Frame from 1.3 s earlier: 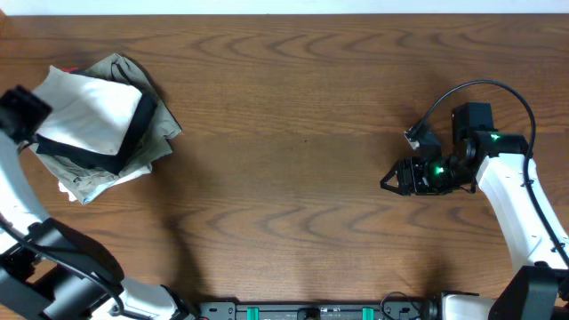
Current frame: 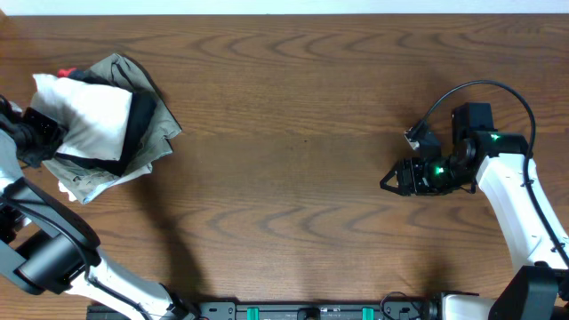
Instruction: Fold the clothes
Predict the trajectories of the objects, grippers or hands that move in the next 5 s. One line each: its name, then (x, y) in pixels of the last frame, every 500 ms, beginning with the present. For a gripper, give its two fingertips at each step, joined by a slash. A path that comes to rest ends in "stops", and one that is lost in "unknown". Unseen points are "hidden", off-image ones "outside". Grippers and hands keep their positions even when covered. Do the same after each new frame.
robot's left gripper: (57, 133)/(62, 124) (7, 88)/(21, 68) (112, 82)/(157, 67) (139, 102)/(188, 94) (130, 141)/(186, 145) (149, 182)/(199, 184) stops
robot's right gripper: (383, 184)/(400, 185) (383, 181)/(400, 182) (392, 135)/(431, 130) (404, 118)/(448, 112) (431, 167)/(484, 166) (419, 205)/(464, 212) (416, 220)/(461, 228) (418, 223)/(463, 230) (416, 192)/(462, 191) (407, 182)/(456, 175) (407, 182)/(456, 175)

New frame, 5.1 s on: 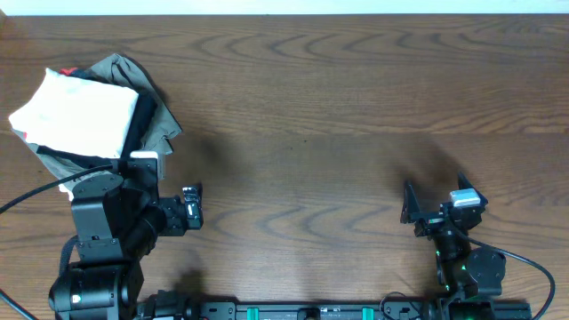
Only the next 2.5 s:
robot's left gripper: (149, 182)/(199, 184) (149, 182)/(199, 184) (151, 198)/(200, 200) (152, 180)/(200, 183) (157, 178)/(205, 183) (157, 178)/(205, 183)

